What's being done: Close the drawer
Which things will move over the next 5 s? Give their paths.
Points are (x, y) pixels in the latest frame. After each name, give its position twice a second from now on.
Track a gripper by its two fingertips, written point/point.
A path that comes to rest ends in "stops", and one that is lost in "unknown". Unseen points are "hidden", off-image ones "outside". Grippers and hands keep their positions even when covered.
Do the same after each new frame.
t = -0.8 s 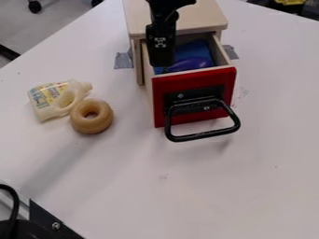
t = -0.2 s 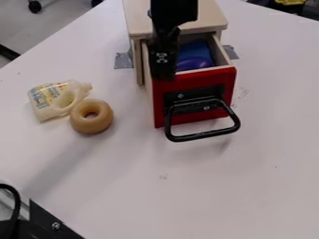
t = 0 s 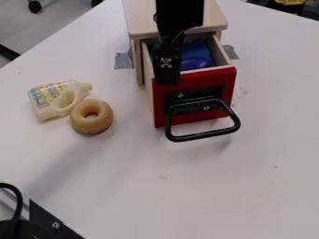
red-fronted wooden drawer with black handle: (189, 85) (189, 85) (189, 85) (189, 85) (187, 83) (185, 81) (183, 78) (183, 76) (182, 75) (182, 70) (180, 66)
black robot gripper: (168, 83)/(167, 76) (181, 105)/(180, 98) (185, 118)/(186, 110) (185, 127)/(186, 119) (182, 123)/(183, 116) (178, 117)/(179, 110) (176, 112)/(177, 106) (177, 108)/(178, 103) (178, 107)/(178, 102) (181, 105)/(181, 100) (183, 97)/(183, 93)

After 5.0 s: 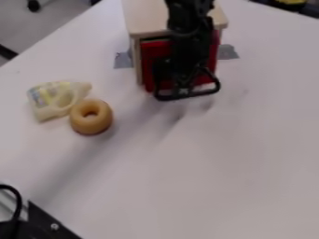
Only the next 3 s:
black robot gripper: (183, 97)/(183, 93) (185, 96)/(184, 91) (186, 94)/(186, 89) (188, 93)/(188, 88) (182, 96)/(181, 90) (174, 100)/(173, 93) (169, 102)/(168, 95)

